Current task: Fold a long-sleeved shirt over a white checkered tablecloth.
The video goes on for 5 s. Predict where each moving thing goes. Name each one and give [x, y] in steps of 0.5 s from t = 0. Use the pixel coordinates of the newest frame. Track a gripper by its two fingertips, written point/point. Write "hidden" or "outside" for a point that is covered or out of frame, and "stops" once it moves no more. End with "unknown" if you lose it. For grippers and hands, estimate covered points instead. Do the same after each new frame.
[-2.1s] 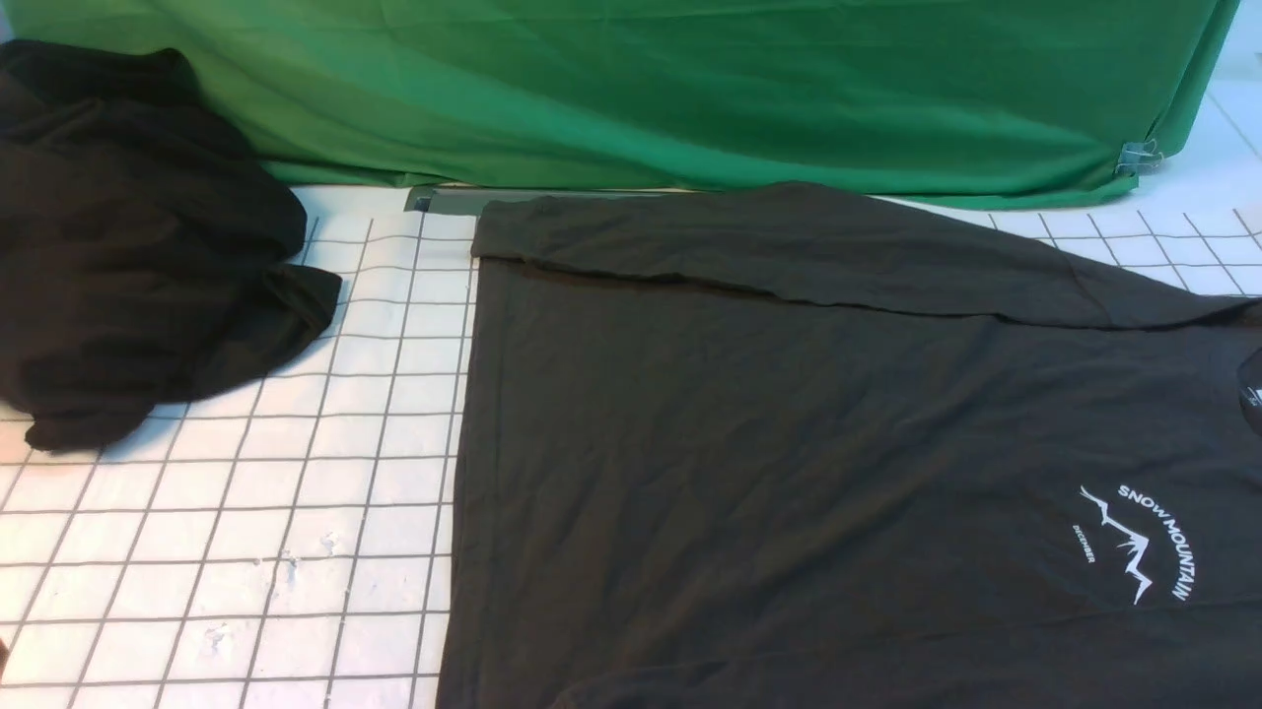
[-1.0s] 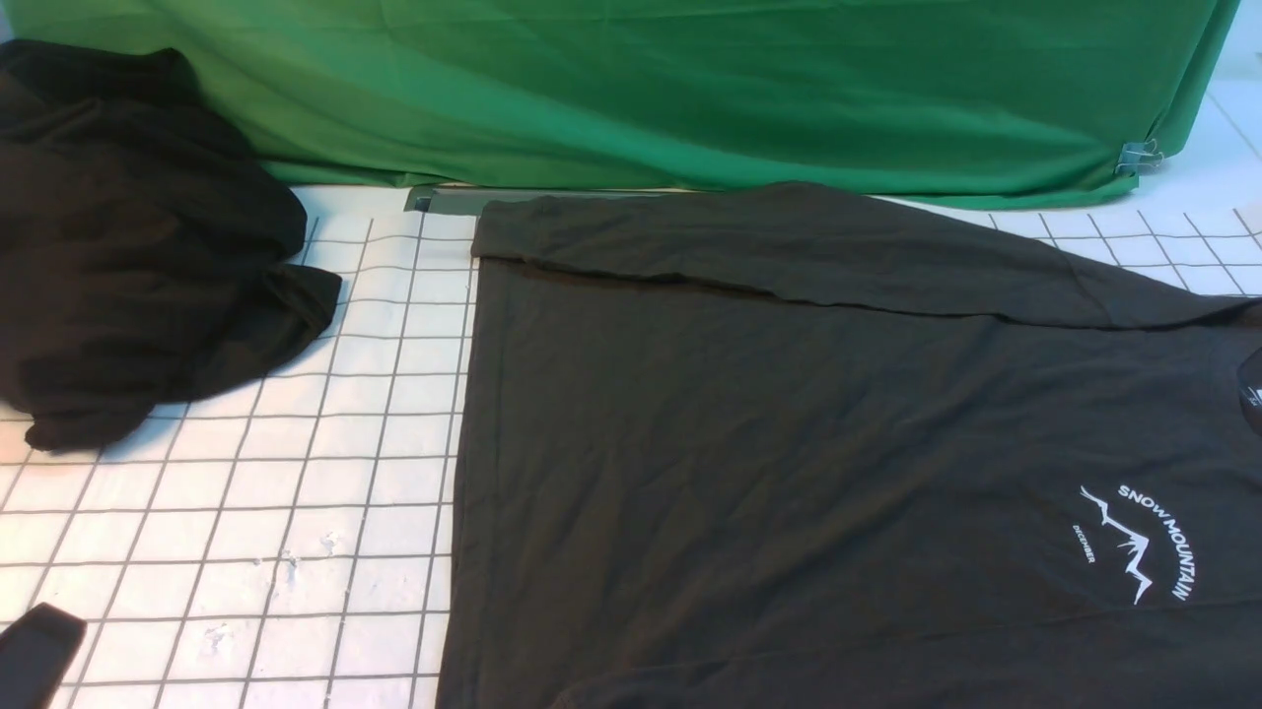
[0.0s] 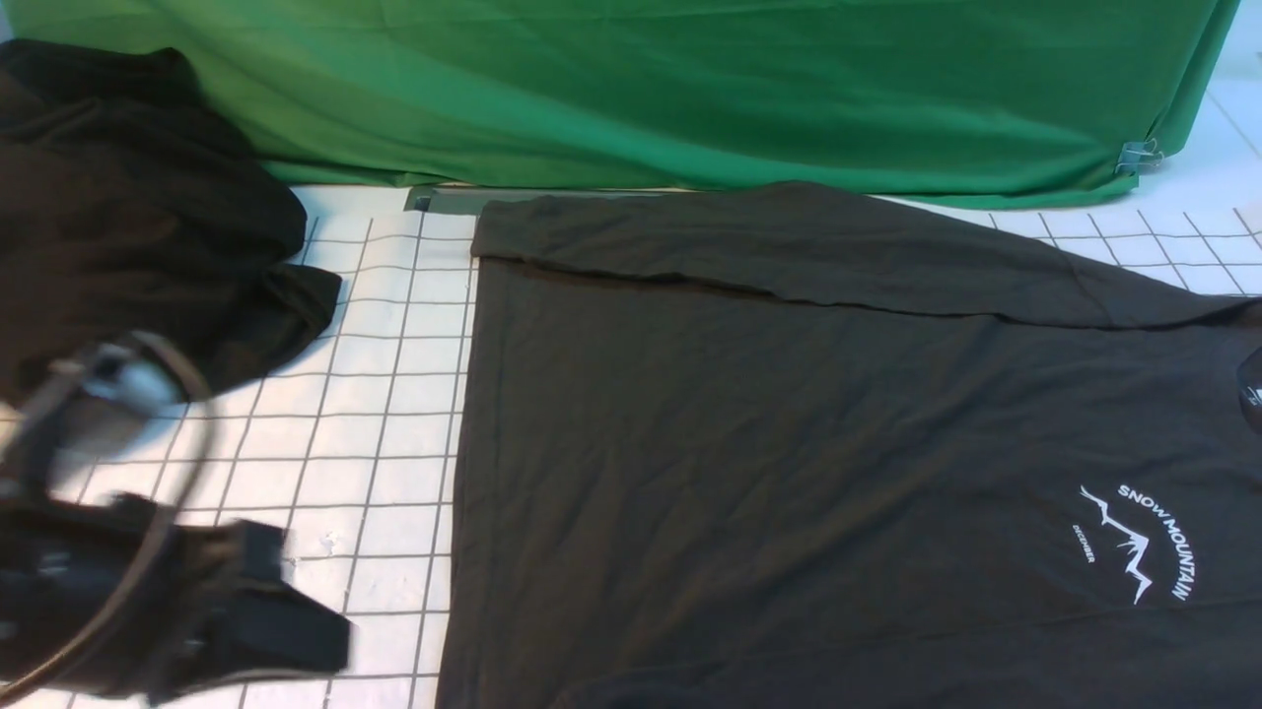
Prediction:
robot's left gripper: [326, 642]/[327, 642] outside outside [500, 707]/outside outside [560, 613]/[564, 614] [498, 348]/[500, 348] [447, 287]/[488, 265] [536, 261]/[559, 233] [549, 262]/[562, 240] [579, 169]/[580, 168]

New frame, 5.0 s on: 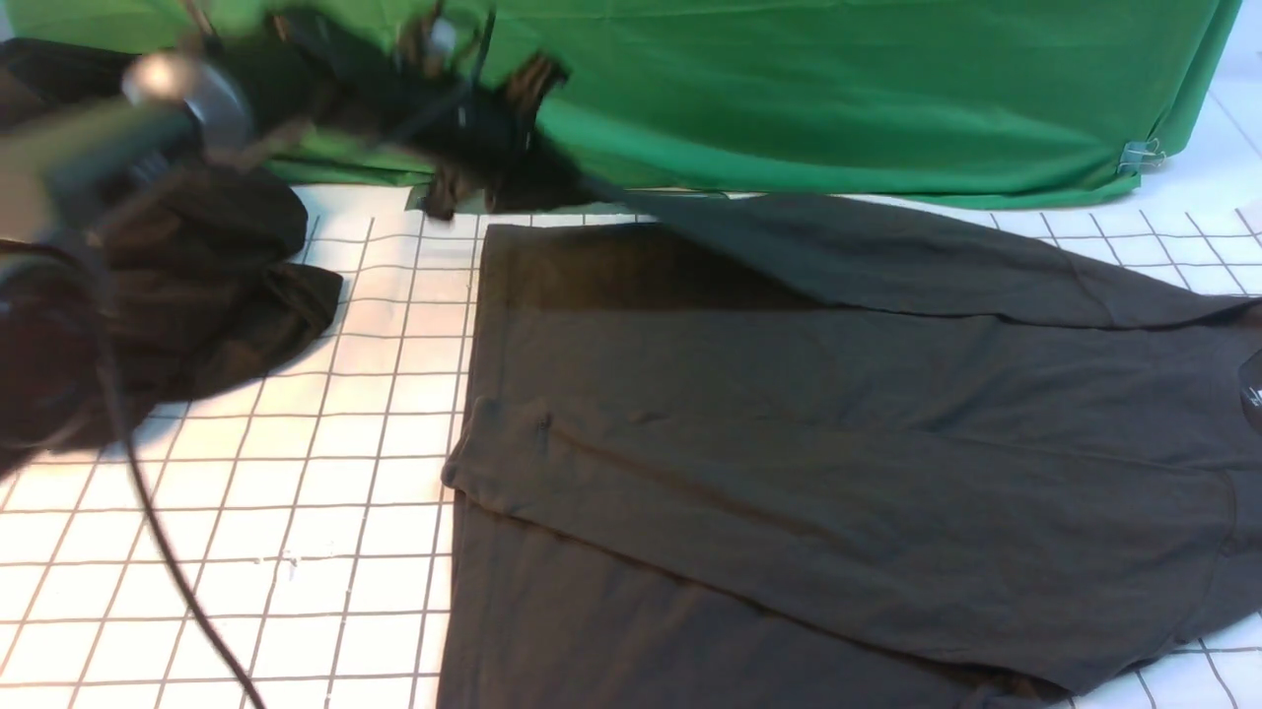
dark long-sleeved shirt: [840, 469] [840, 475] [840, 479] [840, 479] [840, 479] [841, 481] [842, 483] [845, 488] [849, 503] [848, 489] [843, 426]
robot's left gripper: [579, 169]/[580, 168] [608, 416]/[609, 416] [522, 516]/[579, 507] outside outside outside outside outside outside [467, 501]/[467, 500] [498, 264]/[499, 264]
robot's right gripper: outside outside outside outside outside [1142, 697]/[1219, 650] outside/[1084, 679] [1020, 701]/[1032, 679] outside [1088, 593]/[1090, 592] [1010, 326]/[1012, 325]

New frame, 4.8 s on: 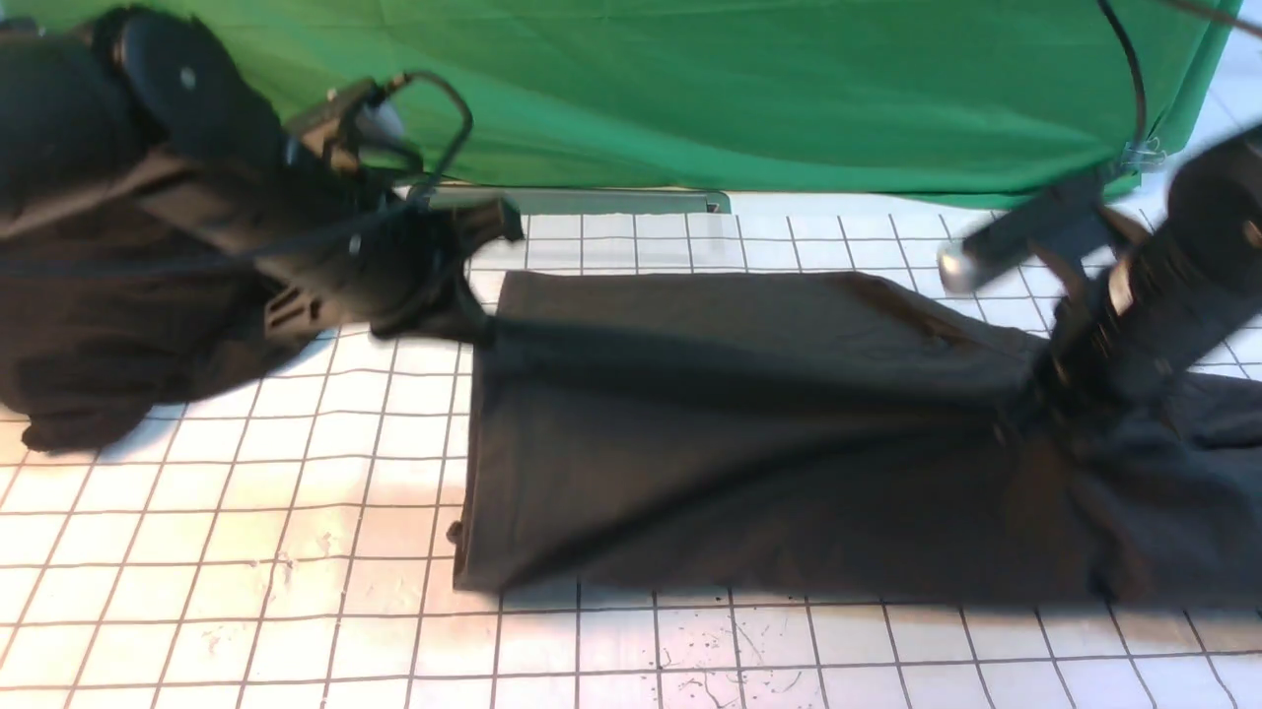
dark long-sleeved shirt: [848, 451] [836, 388] stops
robot's left gripper: [482, 328]/[482, 328] [480, 247]/[481, 247] [472, 284]/[492, 272] [471, 219]/[497, 210] [536, 344]/[536, 344] [519, 157]/[520, 157] [533, 147]/[534, 147] [538, 153]/[539, 153] [539, 147]/[539, 147] [540, 154]/[541, 154] [541, 159]/[541, 159]
robot's right gripper: [1053, 414]/[1055, 413] [951, 277]/[953, 276] [913, 286]/[956, 263] [1113, 138]/[1125, 134] outside outside outside outside outside outside outside

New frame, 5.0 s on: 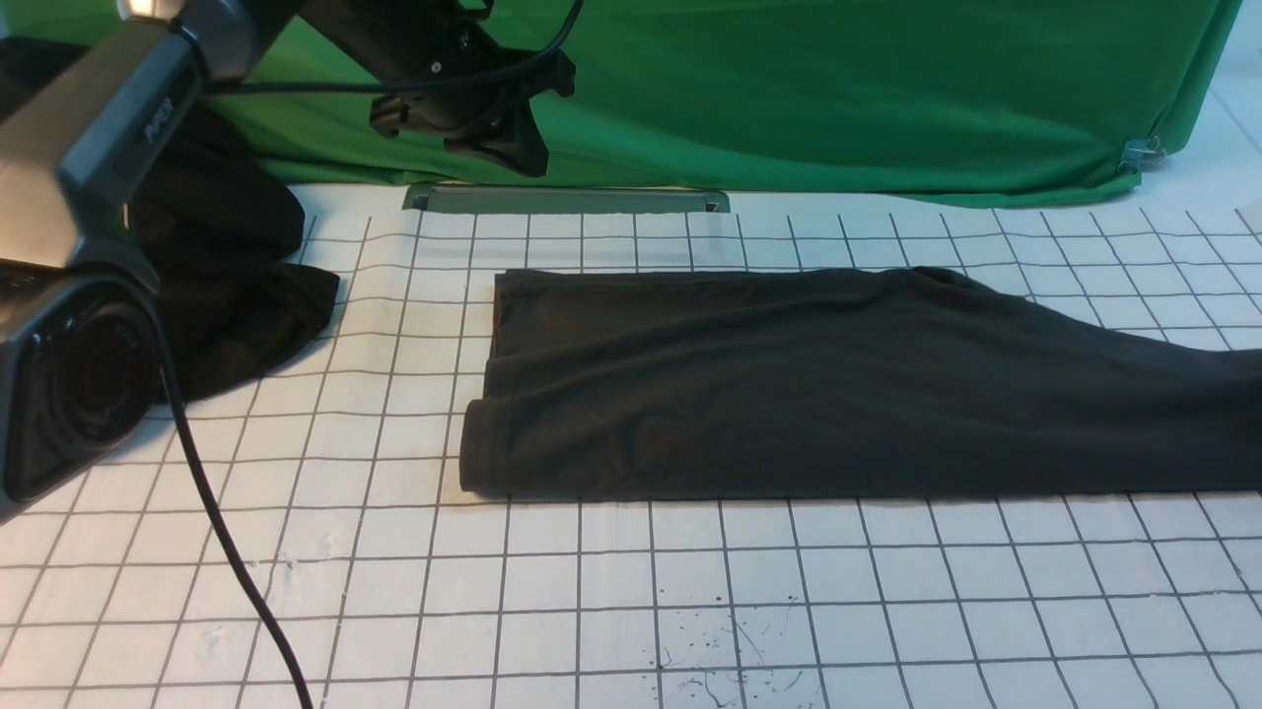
dark long-sleeved shirt: [842, 394] [842, 394] [847, 394] [895, 390] [899, 380] [791, 390] [791, 392] [791, 396] [796, 424] [801, 451] [807, 525]
robot's left gripper: [541, 159]/[541, 159] [541, 170]/[542, 170] [543, 175]/[543, 175] [512, 58]/[512, 58] [416, 197]/[416, 197] [398, 230]/[399, 230] [395, 230]/[410, 225] [483, 404]/[545, 396] [567, 478]/[607, 474] [561, 491]/[566, 491] [556, 660]/[561, 661]
robot's right gripper: outside outside outside outside [1180, 200]/[1183, 201] [630, 308]/[637, 308] [611, 321]/[697, 321] [1004, 375]/[1085, 369] [967, 488]/[1032, 481] [1036, 508]/[1041, 507] [1059, 614]/[1068, 613]

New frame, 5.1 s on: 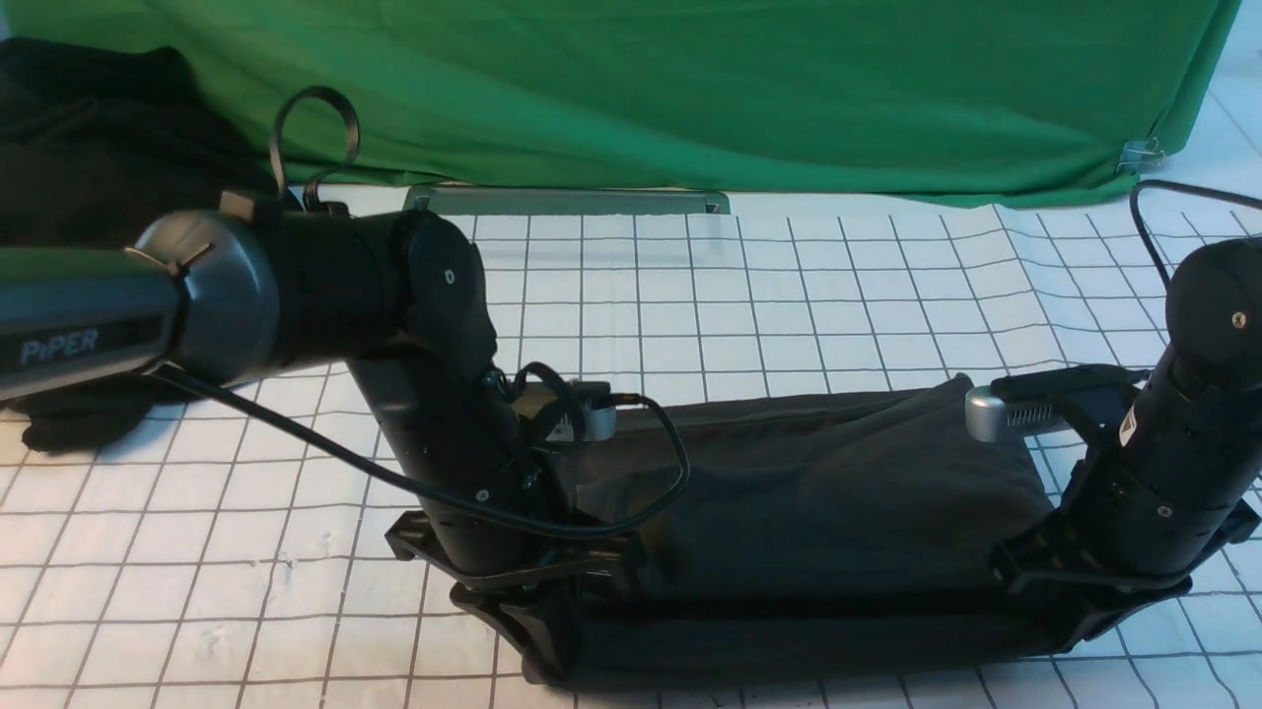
robot's left gripper: [553, 658]/[561, 660] [482, 616]/[538, 639] [447, 478]/[483, 496] [487, 452]/[487, 452] [472, 443]/[472, 443] [489, 444]/[489, 445] [516, 442]/[517, 442] [434, 361]/[434, 361] [166, 328]/[167, 328] [34, 364]/[34, 365] outside
robot's right gripper: [1056, 626]/[1070, 624] [1049, 590]/[1111, 577] outside outside outside outside outside outside outside outside outside

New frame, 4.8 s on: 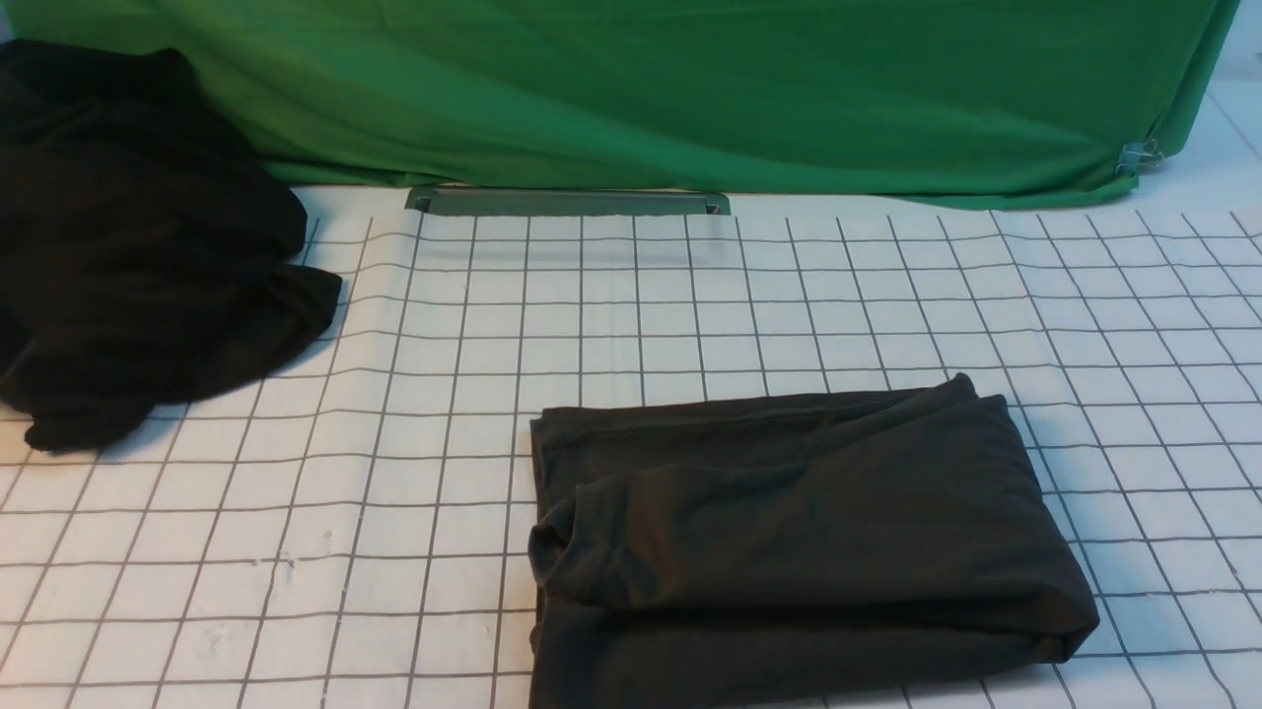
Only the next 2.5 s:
robot's left gripper: outside outside [0, 513]/[1, 513] outside [28, 643]/[29, 643] outside

